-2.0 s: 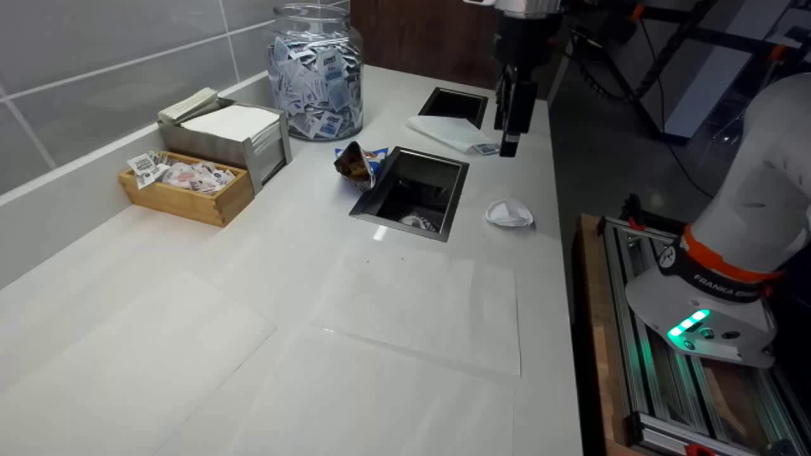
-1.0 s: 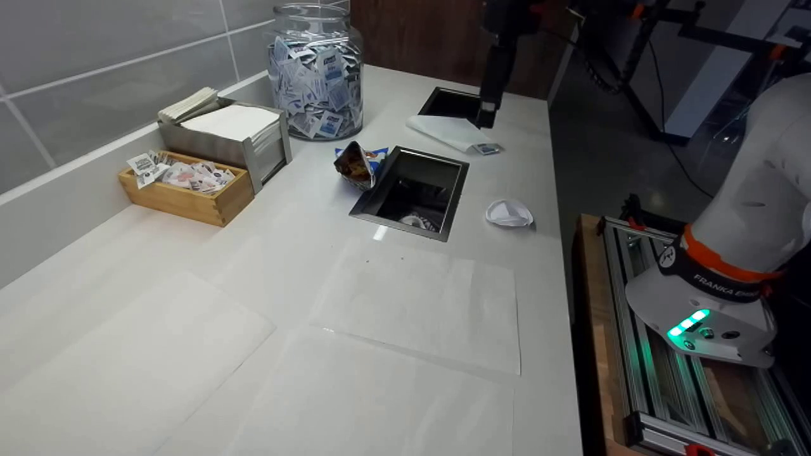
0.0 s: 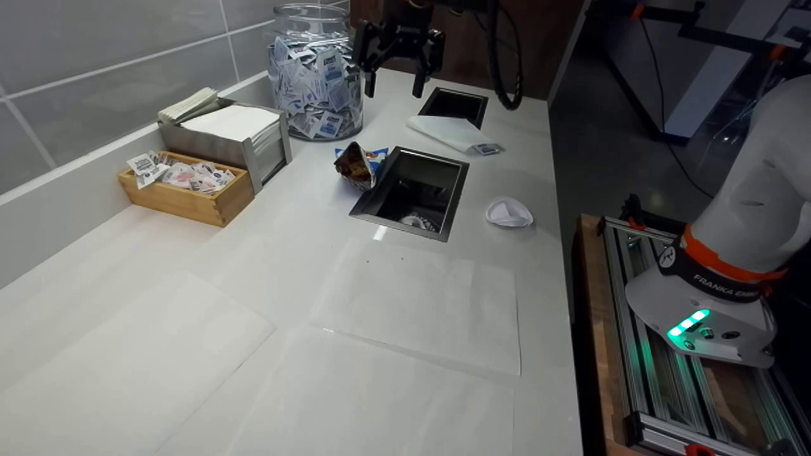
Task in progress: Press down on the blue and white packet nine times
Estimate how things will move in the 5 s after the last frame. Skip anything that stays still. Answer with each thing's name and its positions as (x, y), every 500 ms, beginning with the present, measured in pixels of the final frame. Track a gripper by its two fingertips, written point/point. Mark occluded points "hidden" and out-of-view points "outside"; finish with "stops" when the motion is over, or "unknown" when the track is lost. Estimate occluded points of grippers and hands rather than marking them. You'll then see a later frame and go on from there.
blue and white snack packet: (360, 166) (360, 166) (360, 166) (359, 167) (359, 168) (359, 168) (354, 168) (350, 166) (344, 166) stops
gripper: (416, 96)/(372, 96) (408, 99)/(364, 97) (387, 120)/(353, 118) (363, 131)/(354, 130) (357, 147)/(357, 147) (360, 153)/(359, 153) (353, 156)/(353, 156) (347, 166)/(347, 166) (341, 162)/(341, 162) (329, 135)/(329, 135) (349, 131)/(348, 131)

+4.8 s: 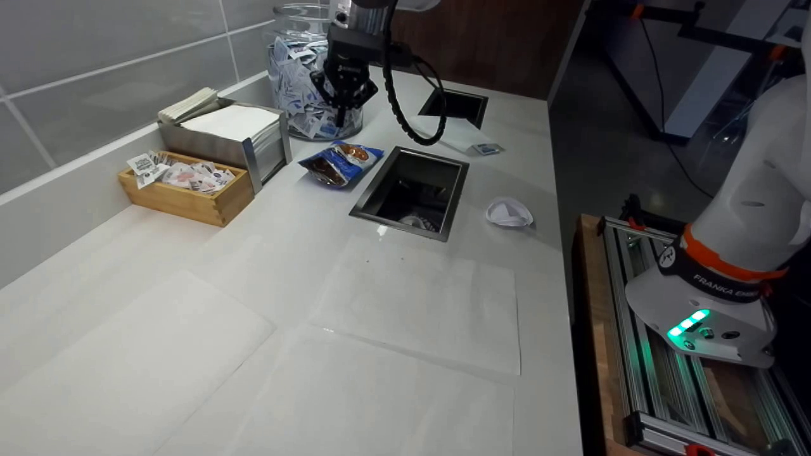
gripper: (339, 126)/(339, 126) (358, 146)/(358, 146) (361, 161)/(361, 161) (359, 160)/(359, 160) (345, 132)/(344, 132) (340, 126)/(340, 126) (348, 150)/(347, 150) (348, 153)/(347, 153) (351, 158)/(351, 158) (342, 138)/(341, 138) (354, 131)/(354, 131)

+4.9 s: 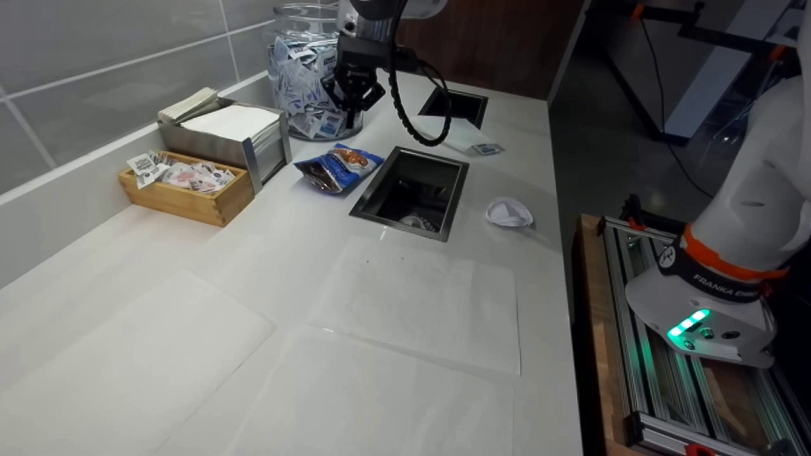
gripper: (349, 127)/(349, 127) (360, 149)/(359, 149) (360, 159)/(360, 159) (350, 147)/(349, 147) (329, 148)/(329, 148) (336, 172)/(336, 172) (335, 171)/(335, 171) (333, 149)/(332, 149) (361, 157)/(360, 157) (361, 154)/(360, 154) (367, 163)/(366, 163)

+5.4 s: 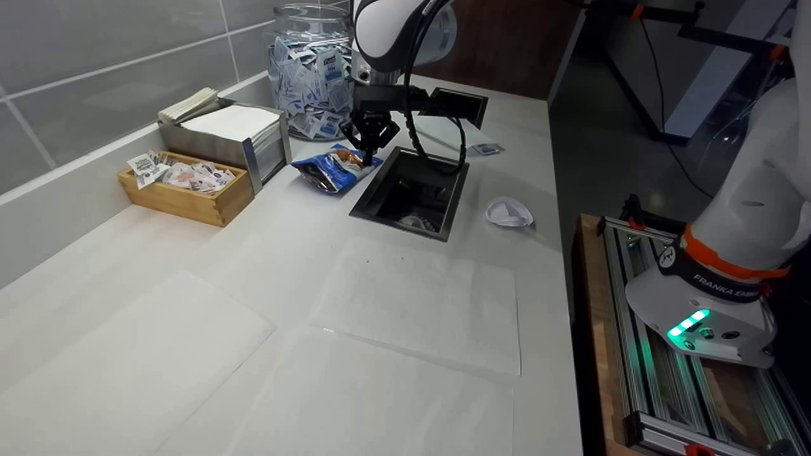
gripper: (368, 164)/(367, 164) (357, 146)/(357, 146) (348, 138)/(347, 138) (346, 156)/(346, 156) (344, 155)/(344, 155) (331, 145)/(331, 145) (323, 151)/(323, 151) (334, 172)/(334, 172) (334, 172)/(334, 172) (330, 156)/(330, 156) (352, 153)/(351, 153)

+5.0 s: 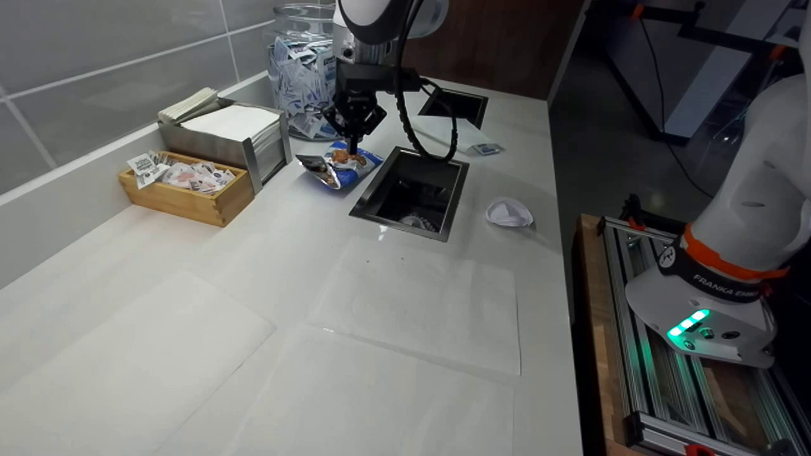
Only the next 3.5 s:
gripper: (352, 153)/(351, 153) (362, 152)/(362, 152) (364, 161)/(364, 161) (366, 162)/(366, 162) (362, 150)/(362, 150) (361, 125)/(353, 125) (383, 114)/(350, 111) (400, 108)/(357, 104)

